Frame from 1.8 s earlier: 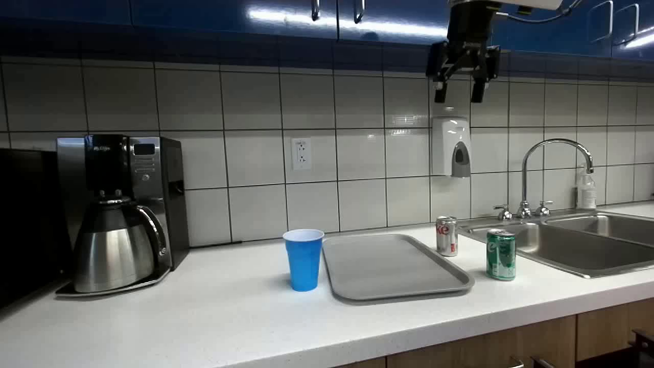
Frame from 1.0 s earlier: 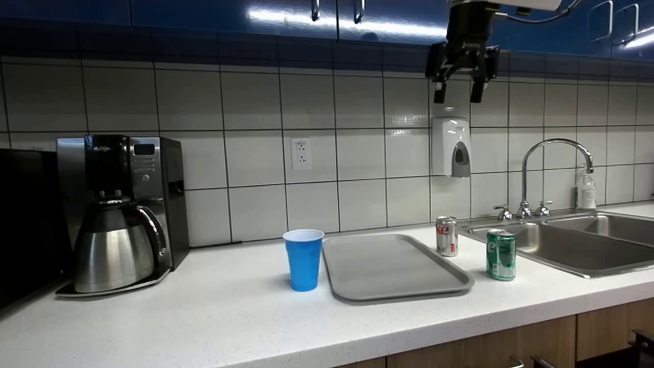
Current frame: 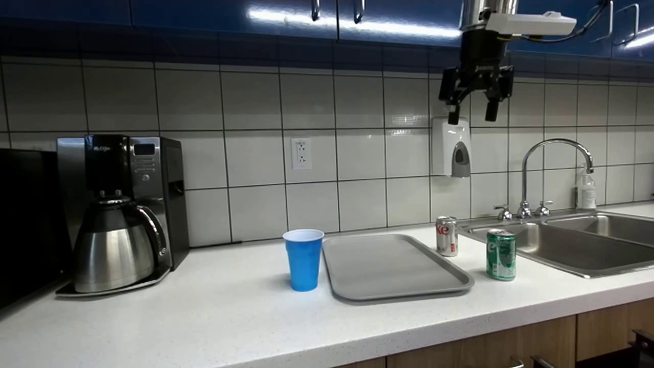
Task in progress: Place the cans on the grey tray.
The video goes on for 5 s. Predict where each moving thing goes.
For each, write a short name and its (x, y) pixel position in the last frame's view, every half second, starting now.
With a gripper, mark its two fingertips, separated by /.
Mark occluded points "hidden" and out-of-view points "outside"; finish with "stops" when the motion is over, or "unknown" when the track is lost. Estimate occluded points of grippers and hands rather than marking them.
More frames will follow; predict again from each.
gripper: (488, 120)/(455, 124) (503, 134)/(469, 137) (514, 154)/(479, 157) (519, 171)/(483, 174) (521, 183)/(487, 187) (516, 192)/(484, 197) (514, 202)/(483, 208) (517, 212)/(487, 219) (518, 226)/(488, 234) (522, 233)/(491, 241) (519, 238)/(490, 247)

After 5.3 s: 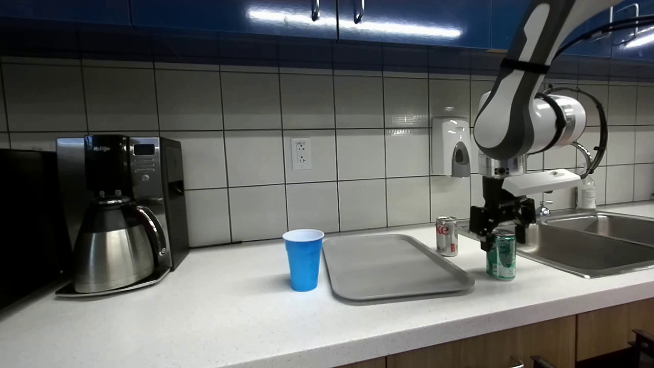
green soda can: (501, 255) (501, 254) (499, 250) (488, 240) (464, 231) (439, 223) (414, 218) (396, 219) (386, 224) (376, 230) (371, 235)
gripper: (518, 242)/(488, 250) (512, 249)/(489, 255) (509, 248)/(488, 253) (499, 236)/(480, 242) (477, 229)/(458, 234) (446, 219)/(428, 224) (420, 214)/(403, 218) (400, 215)/(383, 219) (384, 220)/(368, 225) (378, 227)/(363, 232) (376, 230)/(362, 236)

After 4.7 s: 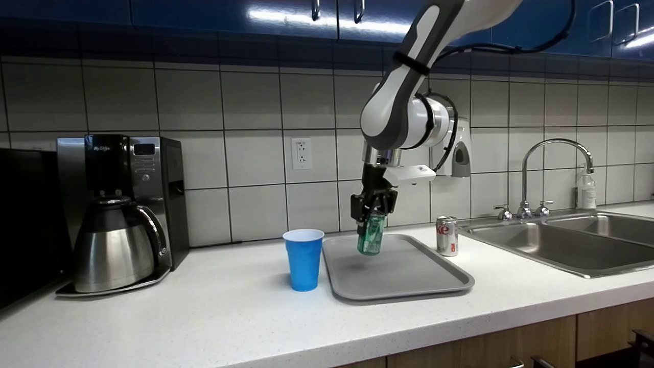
green soda can: (371, 233) (371, 237) (370, 240) (370, 245) (369, 250) stops
gripper: (377, 229)/(362, 234) (375, 232)/(361, 238) (375, 235)/(361, 241) (376, 238)/(361, 245) (378, 233)/(358, 243) (375, 219)/(354, 228) (379, 201)/(358, 208) (405, 197)/(383, 203) (433, 198)/(410, 204) (457, 198)/(433, 205) (472, 199)/(448, 207)

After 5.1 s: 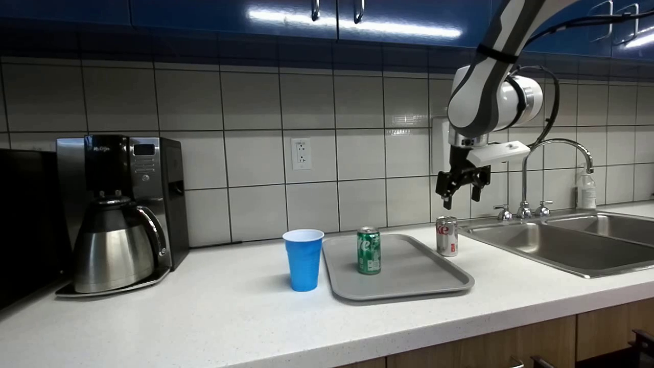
silver soda can: (447, 236) (447, 236) (447, 236) (447, 236) (447, 236) (447, 236) (447, 236) (449, 236) (449, 235) (442, 224) (429, 217)
gripper: (473, 200)/(449, 208) (474, 206)/(450, 214) (470, 213)/(446, 221) (462, 219)/(439, 228) (457, 223)/(434, 232) (457, 227)/(433, 234) (459, 229)/(434, 235) (457, 232)/(440, 236) (458, 231)/(441, 234) (452, 221)/(435, 224) (437, 213)/(420, 216)

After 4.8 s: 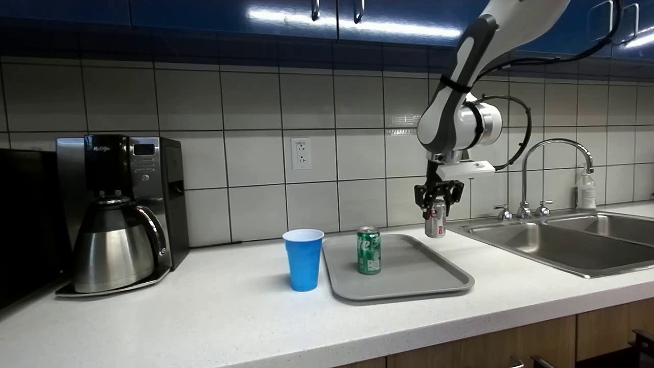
silver soda can: (435, 218) (419, 217) (412, 221) (406, 226) (407, 232) (407, 236) stops
gripper: (444, 215)/(427, 218) (427, 214)/(411, 217) (416, 215)/(400, 219) (414, 223)/(398, 226) (415, 228)/(398, 232) (415, 230)/(398, 234) (417, 223)/(393, 228) (416, 208)/(392, 212) (421, 196)/(396, 200) (425, 187)/(400, 193) (436, 172)/(408, 178)

